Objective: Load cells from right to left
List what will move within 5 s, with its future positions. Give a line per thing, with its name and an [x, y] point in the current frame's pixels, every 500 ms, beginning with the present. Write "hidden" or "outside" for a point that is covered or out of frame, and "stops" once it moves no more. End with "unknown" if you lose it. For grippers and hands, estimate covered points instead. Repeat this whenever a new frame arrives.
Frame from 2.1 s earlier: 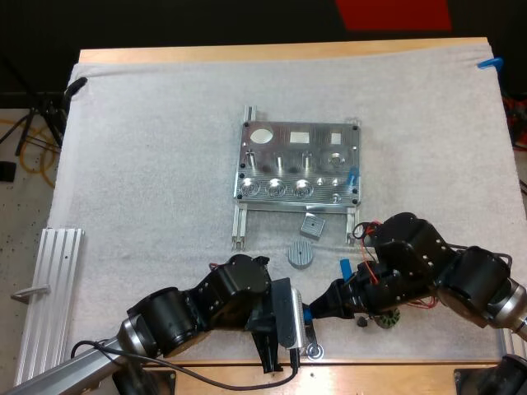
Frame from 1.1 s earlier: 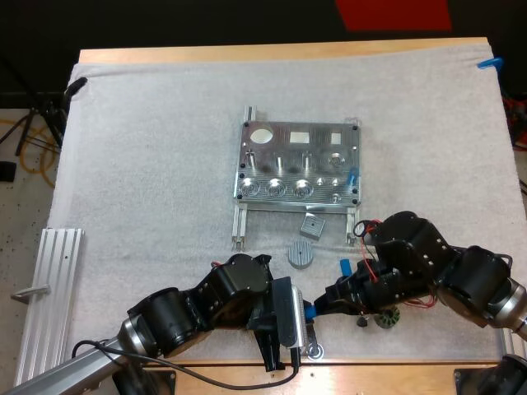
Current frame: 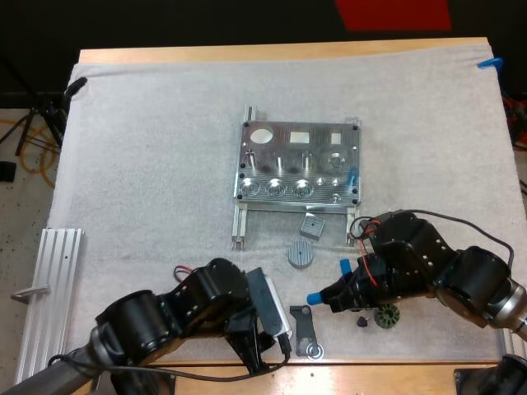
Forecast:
blue cylindrical cell: [324, 296] [344, 270] [356, 244] [357, 230] hidden hidden hidden hidden hidden hidden hidden
robot's left gripper: [272, 315] [239, 281] [230, 263] [229, 261] [222, 255] stops
robot's right gripper: [337, 293] [357, 274] [370, 247] [350, 216] [344, 187] [339, 180] [343, 170] [338, 176] stops

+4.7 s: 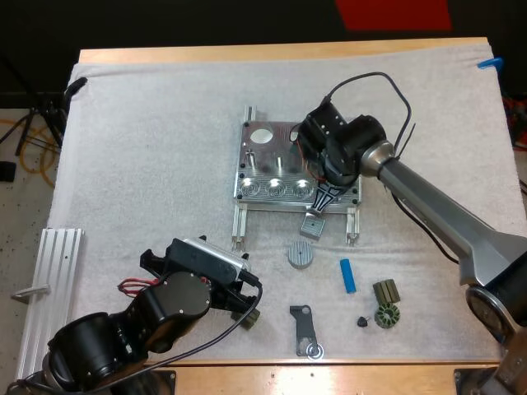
robot's right gripper: [339, 175] [336, 172] [335, 170] [336, 170] [340, 172] [347, 168] [345, 156] [350, 147] [353, 151] [353, 151] [352, 158]

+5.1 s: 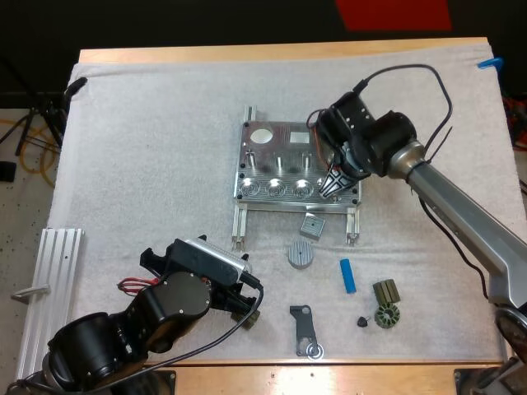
robot's left gripper: [222, 255] [222, 255] [222, 255] [222, 255] [222, 255] [222, 255] [222, 255] [222, 255] [228, 258] [252, 253] [293, 267]
robot's right gripper: [352, 163] [351, 161] [351, 159] [352, 161] [362, 152] [370, 173] [380, 170] [398, 195] [426, 226] [455, 240] [466, 244]

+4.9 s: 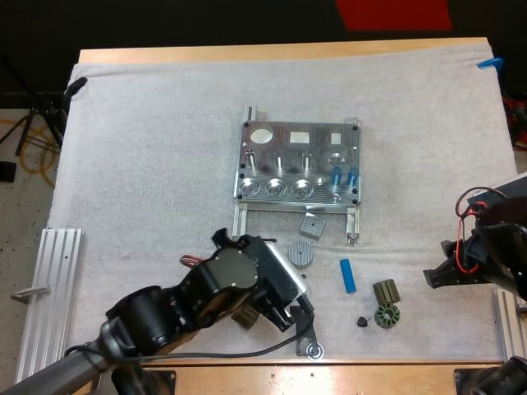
blue cylindrical cell: [348, 276] [348, 276] [348, 276] [348, 276] [348, 276] hidden hidden [348, 272] [320, 267] hidden hidden
robot's left gripper: [286, 264] [310, 277] [342, 277] [346, 290] [353, 289] [358, 289] [352, 282] [352, 283] [318, 276] [299, 268] [295, 280]
robot's right gripper: [466, 244] [464, 266] [479, 271] [481, 272] [481, 272] [482, 272] [482, 272] [482, 271] [476, 261] [446, 273] [405, 277]

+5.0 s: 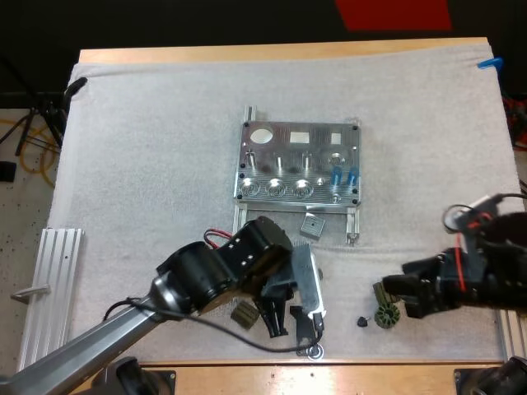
blue cylindrical cell: hidden [307, 284] [318, 277] hidden hidden hidden hidden hidden hidden [355, 242] [362, 231]
robot's left gripper: [295, 280] [295, 285] [305, 279] [306, 279] [308, 277] [309, 276] [309, 276] [310, 277] [286, 279] [243, 253] [227, 246]
robot's right gripper: [405, 277] [368, 270] [349, 276] [332, 272] [331, 274] [333, 274] [337, 270] [342, 269] [352, 257] [357, 251] [378, 230]

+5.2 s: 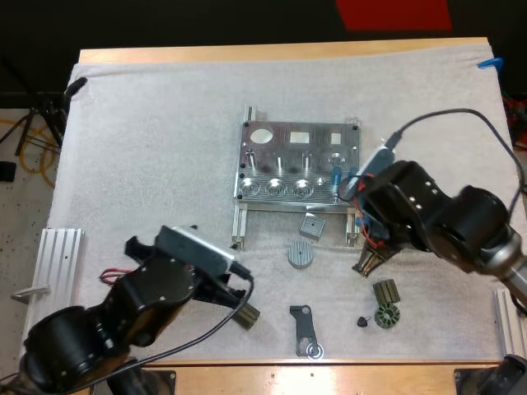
robot's left gripper: [212, 245] [188, 258] [183, 259] [185, 265] [186, 263] stops
robot's right gripper: [375, 224] [354, 195] [337, 162] [329, 162] [321, 171] stops

